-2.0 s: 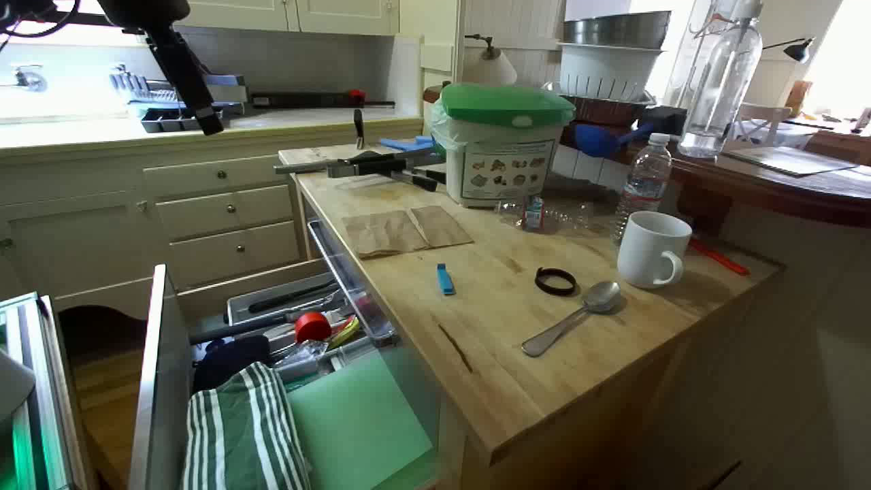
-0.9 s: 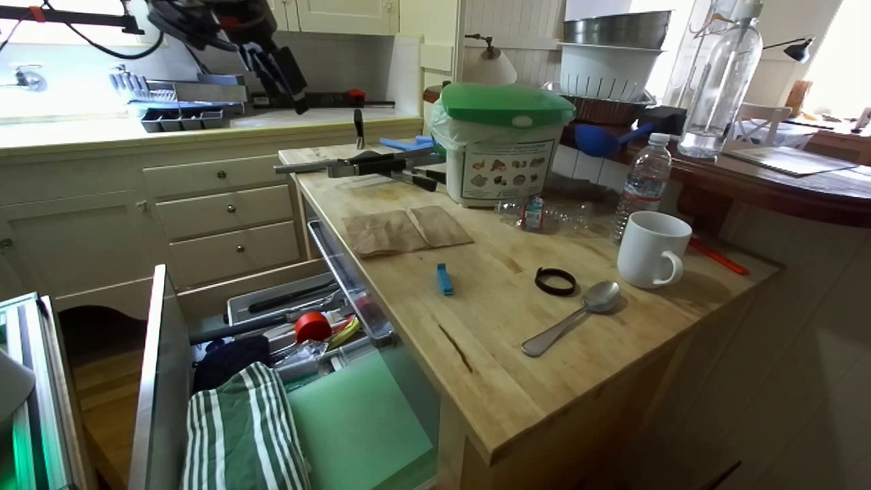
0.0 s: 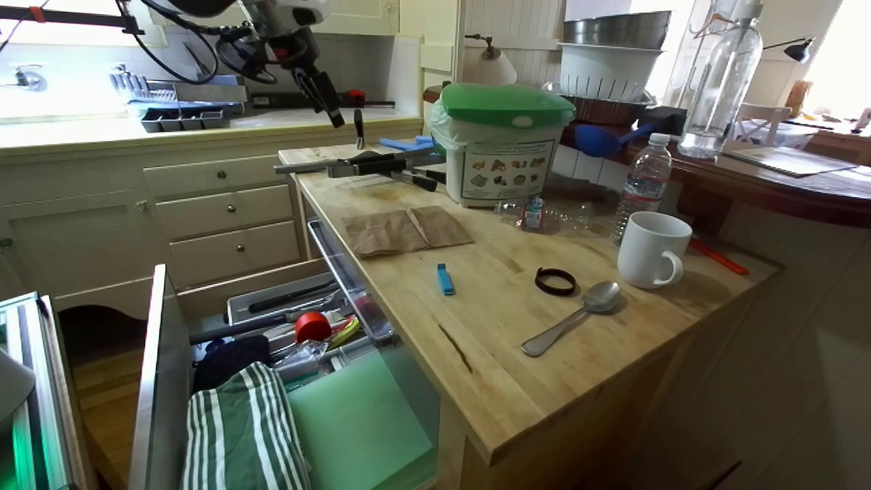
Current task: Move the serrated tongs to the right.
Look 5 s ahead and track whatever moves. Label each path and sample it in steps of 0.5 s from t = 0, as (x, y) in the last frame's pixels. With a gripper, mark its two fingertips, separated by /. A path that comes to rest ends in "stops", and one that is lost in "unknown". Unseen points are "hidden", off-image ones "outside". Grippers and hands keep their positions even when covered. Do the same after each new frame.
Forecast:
serrated metal tongs with black grips: (385, 162) (385, 162) (385, 162) (385, 162) (385, 162) (385, 162) (385, 162) (381, 161) (367, 146) (358, 143) (367, 161)
gripper: (340, 126)/(322, 113) (372, 144)/(356, 134) (381, 146)/(364, 136) (379, 161)/(364, 151) (388, 164)/(373, 155) (390, 172)/(376, 162) (401, 167)/(390, 157) (397, 164)/(392, 159) (384, 148)/(379, 144) (377, 144)/(372, 139) (377, 164)/(373, 160)

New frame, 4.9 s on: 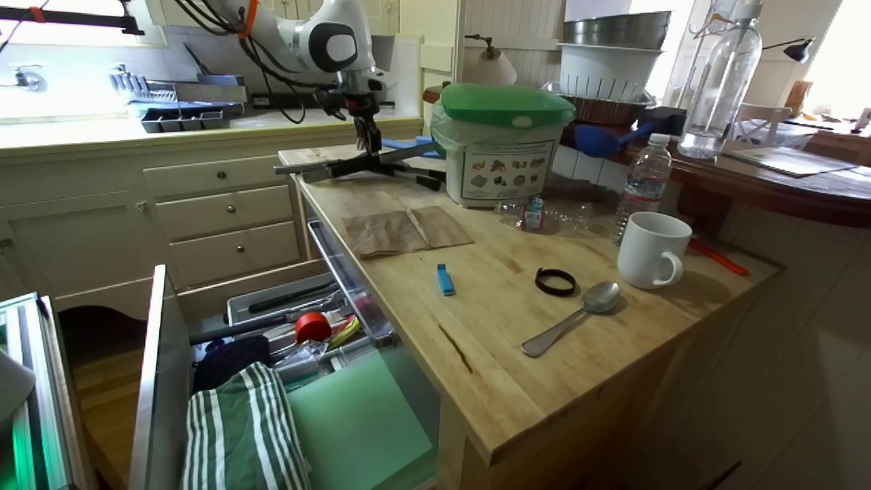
serrated metal tongs with black grips: (367, 161) (366, 161) (366, 161) (361, 147) (356, 134) (342, 117) (287, 84) (233, 52) (218, 46) (239, 63) (249, 83)
gripper: (377, 164)/(373, 160) (378, 167)/(370, 158) (378, 170)/(370, 160) (374, 172)/(370, 164) (376, 168)/(374, 163) (357, 127)/(355, 121) (319, 101)/(316, 98) (282, 69)/(277, 72) (279, 75)/(275, 75) (255, 85)/(256, 81) (245, 100)/(253, 94)

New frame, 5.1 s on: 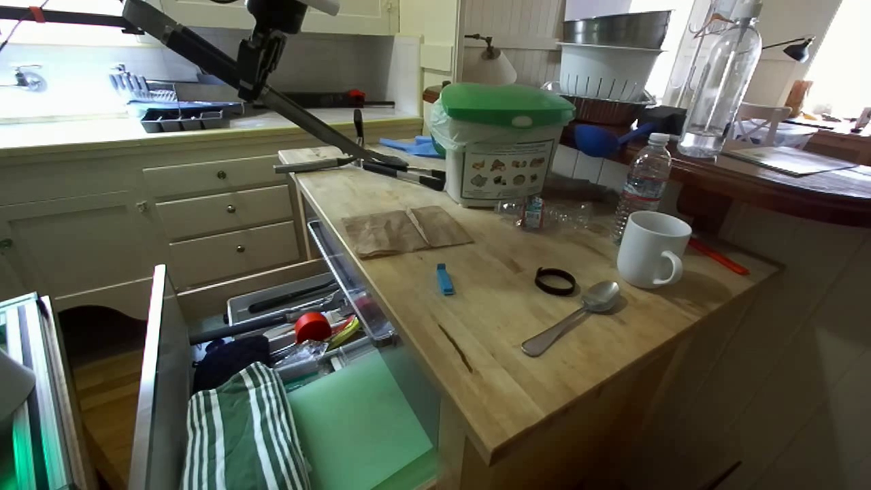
serrated metal tongs with black grips: (250, 86) (252, 92) (262, 101) (268, 103) (279, 103) (287, 104) (290, 111) (295, 117) (300, 134) (325, 131) (357, 120)
gripper: (246, 103)/(253, 97) (247, 111)/(256, 105) (256, 122)/(269, 116) (259, 126)/(272, 120) (274, 123)/(287, 116) (279, 122)/(292, 116) (283, 131)/(297, 125) (285, 138)/(299, 131) (280, 138)/(306, 127) (285, 141)/(300, 134) (321, 131)/(334, 124)

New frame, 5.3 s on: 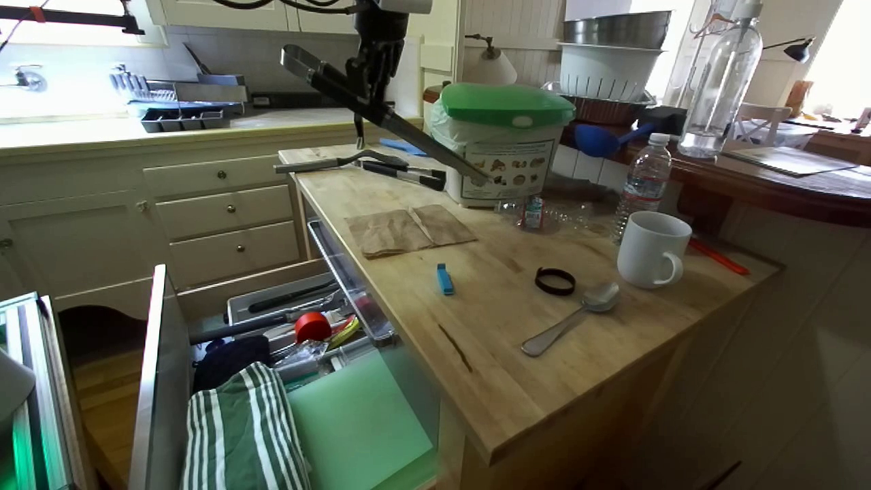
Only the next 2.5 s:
serrated metal tongs with black grips: (378, 113) (396, 143) (414, 172) (426, 196) (417, 209) (415, 221)
gripper: (366, 117)/(376, 107) (411, 149)/(422, 140) (420, 185)/(433, 176) (408, 194)/(421, 186) (397, 189)/(418, 174) (389, 135)/(424, 118)

